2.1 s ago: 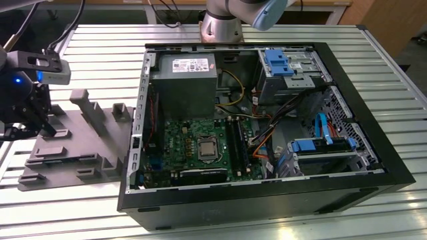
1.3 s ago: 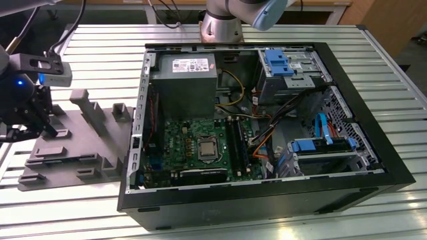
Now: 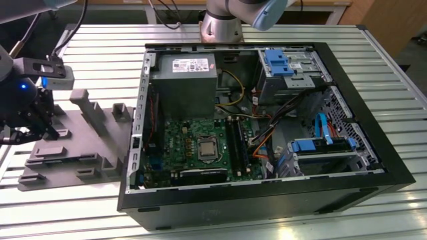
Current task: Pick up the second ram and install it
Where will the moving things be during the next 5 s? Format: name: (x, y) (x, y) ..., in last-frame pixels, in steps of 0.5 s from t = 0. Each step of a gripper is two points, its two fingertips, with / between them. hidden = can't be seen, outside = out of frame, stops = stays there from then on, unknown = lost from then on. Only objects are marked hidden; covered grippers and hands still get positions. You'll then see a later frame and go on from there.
gripper: (56, 139)/(55, 139) (56, 140)/(56, 140) (56, 141)/(56, 142) (56, 143)/(56, 143) (56, 144)/(56, 144) (56, 145)/(56, 146) (56, 146)/(56, 147) (55, 148)/(55, 148) (54, 149)/(54, 149) (53, 151)/(53, 151) (53, 153)/(53, 153)

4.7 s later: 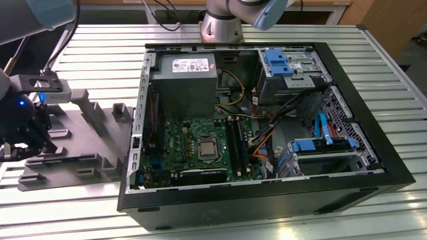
gripper: (53, 152)/(53, 152) (53, 153)/(53, 154) (53, 155)/(52, 156) (53, 157)/(53, 157) (53, 158)/(53, 158) (53, 158)/(53, 158) (53, 158)/(53, 158) (53, 157)/(52, 160) (54, 154)/(51, 163) stops

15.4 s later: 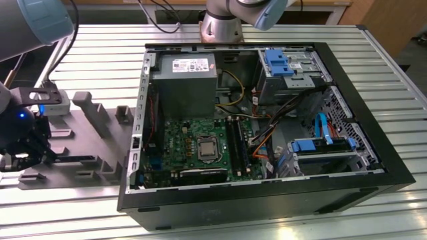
gripper: (53, 159)/(53, 160) (53, 159)/(53, 160) (53, 159)/(53, 160) (52, 158)/(52, 159) (51, 157)/(51, 158) (50, 156)/(50, 157) (49, 155)/(49, 156) (48, 155)/(48, 155) stops

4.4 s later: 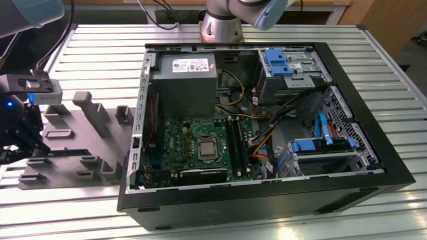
RAM stick: (57, 153) (57, 153) (57, 153) (56, 153) (55, 152) (55, 151) (54, 150) (53, 149) (52, 148) stops
gripper: (46, 153)/(46, 154) (46, 153)/(46, 154) (46, 153)/(46, 154) (45, 153)/(45, 153) (44, 152)/(44, 152) (43, 151)/(43, 152) (42, 150)/(42, 151) (41, 149)/(40, 150) (39, 148)/(39, 149) stops

